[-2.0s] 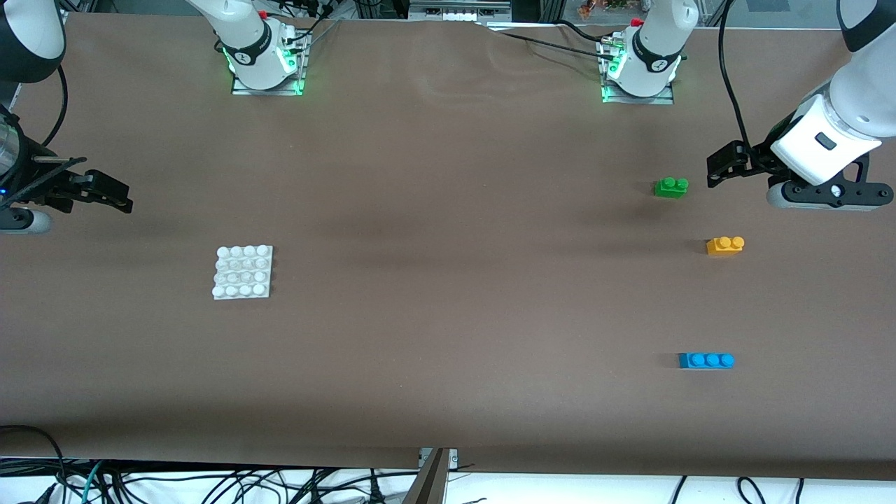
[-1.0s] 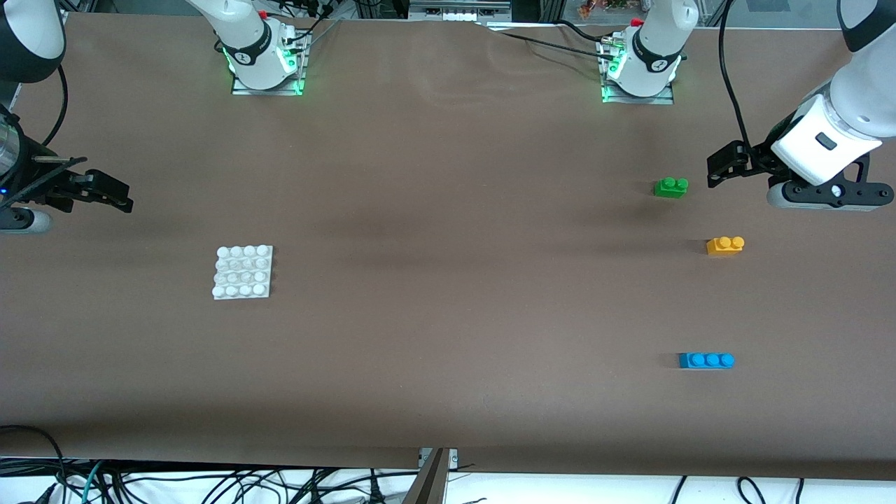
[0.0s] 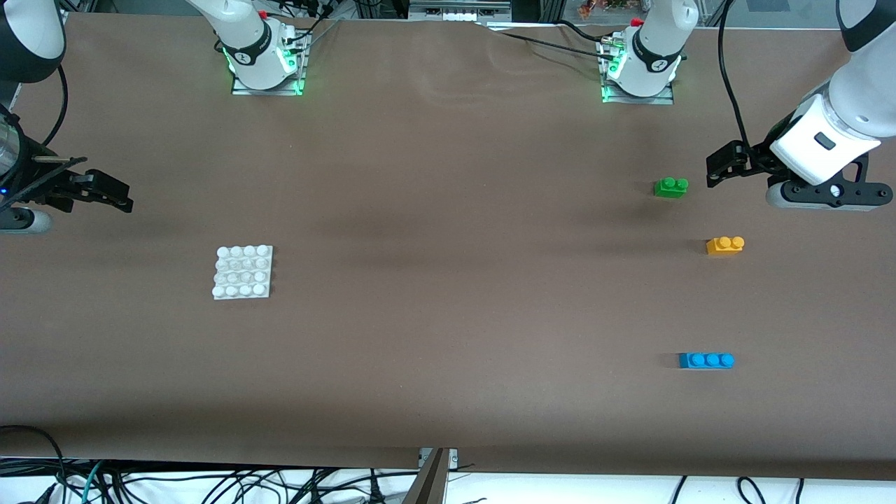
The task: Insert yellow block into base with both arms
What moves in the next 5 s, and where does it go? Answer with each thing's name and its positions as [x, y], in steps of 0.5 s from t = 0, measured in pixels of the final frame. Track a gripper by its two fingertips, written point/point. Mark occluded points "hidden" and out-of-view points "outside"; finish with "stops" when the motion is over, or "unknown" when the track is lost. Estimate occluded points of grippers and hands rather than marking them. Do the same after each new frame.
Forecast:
robot's right gripper: [74, 207]/[128, 207] [74, 207]/[128, 207] [73, 207]/[128, 207] [77, 210]/[131, 211] [123, 253]/[170, 253] [173, 284]/[211, 287] [190, 274]/[225, 278] [195, 267]/[229, 271] [199, 265]/[231, 267] stops

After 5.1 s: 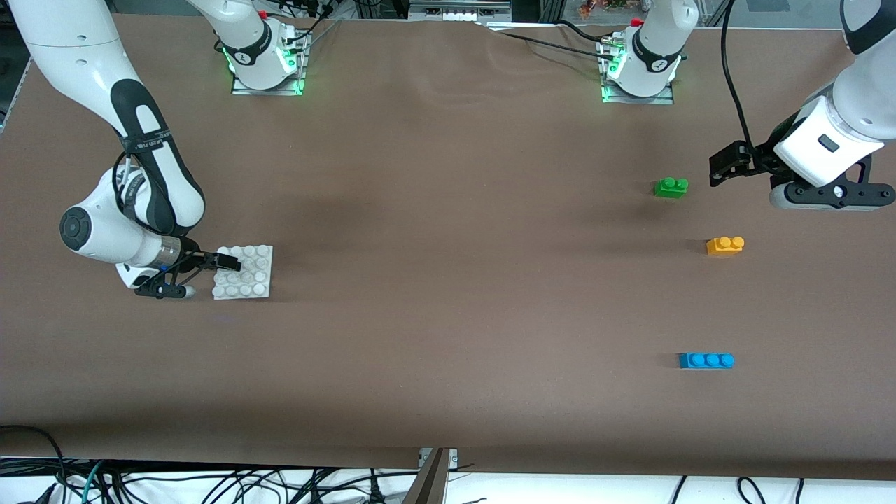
white studded base plate: [242, 272] [242, 272] [244, 272] [245, 274] [253, 275] [269, 275] [284, 276] [299, 276] [313, 275] [329, 278] [342, 279]
robot's right gripper: [206, 265]/[237, 267] [208, 266]/[238, 268] [216, 268]/[239, 269] [217, 268]/[237, 269] [226, 271]/[246, 271] [243, 271]/[263, 272] [260, 273]/[281, 273] [272, 272]/[294, 273] [285, 272]/[307, 272] [301, 274]/[323, 274] [315, 275]/[337, 275]

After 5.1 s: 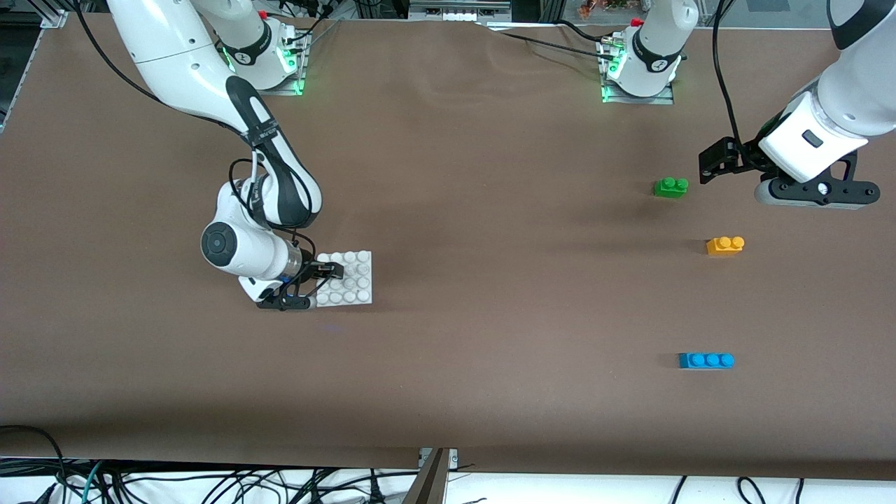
white studded base plate: [344, 279] [359, 277] [373, 276] [389, 273] [406, 272] [426, 269] [444, 270] [453, 266] [462, 262] [470, 260] [475, 258]
robot's right gripper: [317, 275]/[339, 275] [332, 273]/[355, 274] [346, 271]/[369, 272] [360, 270]/[382, 271] [378, 266]/[401, 267] [396, 265]/[419, 265] [415, 262]/[438, 262] [427, 259]/[451, 258] [437, 255]/[461, 253] [444, 253]/[468, 250] [450, 253]/[473, 249]

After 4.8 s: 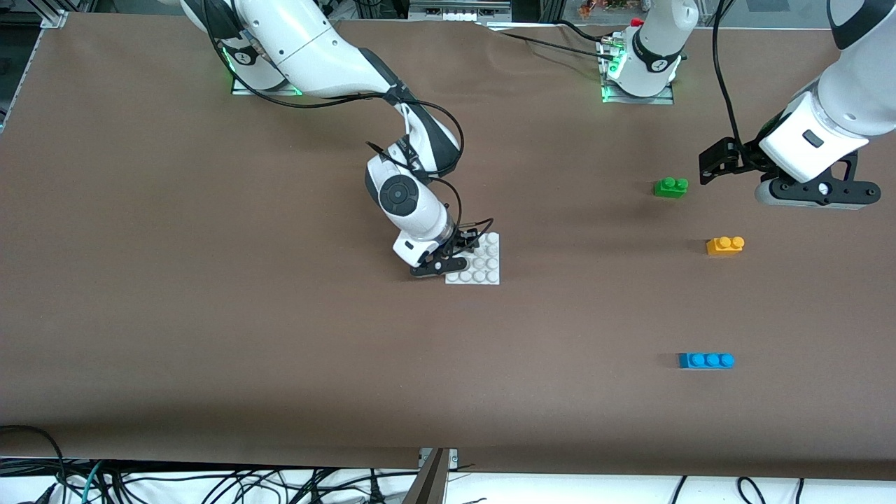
robot's left gripper: [704, 178]/[759, 182] [704, 178]/[760, 182] [705, 179]/[760, 182] [705, 179]/[760, 182] [705, 179]/[761, 182] [707, 179]/[763, 182] [708, 179]/[764, 182] [719, 183]/[774, 183] [724, 183]/[778, 183] [722, 183]/[776, 183] [716, 189]/[767, 188]
robot's right gripper: [446, 253]/[470, 250] [450, 252]/[474, 248] [439, 260]/[473, 255] [418, 269]/[454, 263] [359, 274]/[398, 271] [290, 276]/[331, 279] [205, 272]/[249, 277] [126, 199]/[176, 204] [74, 145]/[127, 154] [72, 179]/[124, 187] [74, 179]/[125, 188]

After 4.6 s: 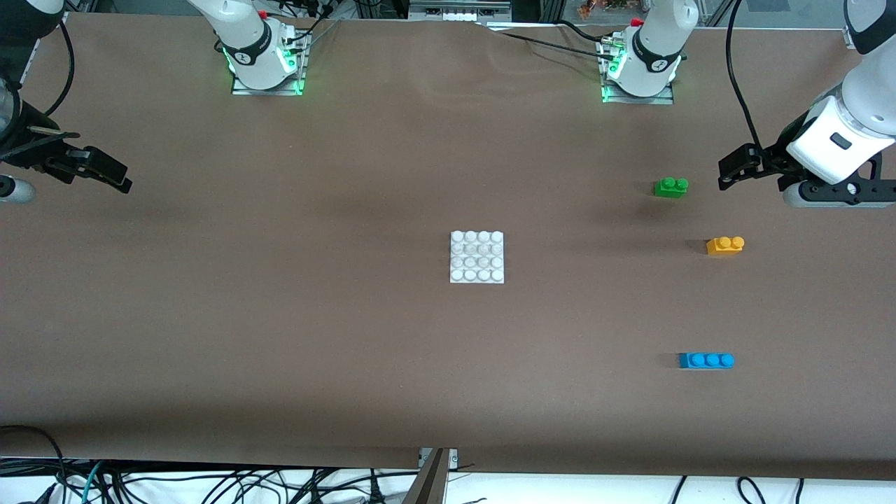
yellow block: [725, 246] [725, 246] [725, 246] [725, 246] [725, 246] [725, 246] [724, 246] [724, 246] [727, 247] [727, 252] [663, 251]
robot's left gripper: [722, 184]/[776, 184] [715, 197]/[764, 195] [705, 224]/[746, 220] [720, 234]/[759, 231] [720, 240]/[758, 237] [713, 241]/[749, 239] [710, 245]/[746, 243] [711, 246]/[742, 243] [714, 245]/[740, 245] [723, 250]/[752, 251] [652, 253]/[681, 254]

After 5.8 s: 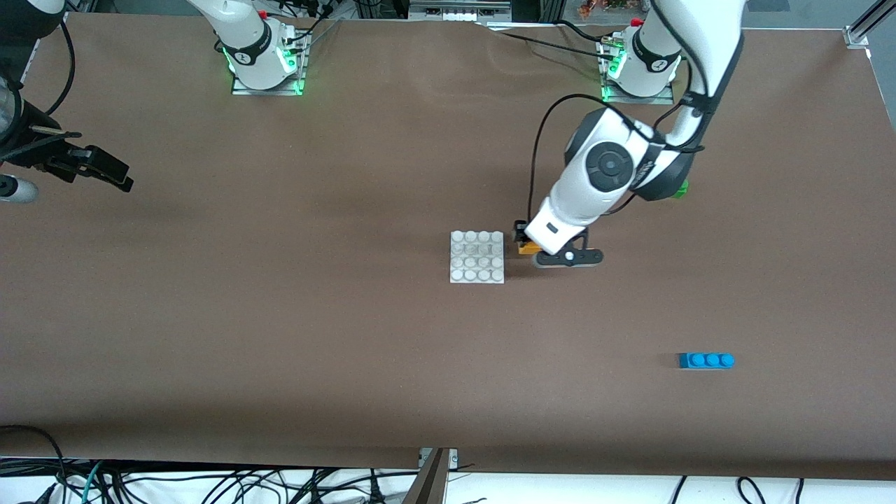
yellow block: [535, 246] [504, 249] hidden hidden [479, 245] stops
robot's left gripper: [523, 242]/[551, 241] [477, 243]/[504, 242] [463, 236]/[489, 236] [465, 237]/[492, 238] [466, 240]/[493, 242] [466, 241]/[492, 242] [465, 243]/[491, 243] [464, 244]/[491, 244] [455, 246]/[492, 246] [499, 245]/[541, 241] [583, 219]/[632, 220]

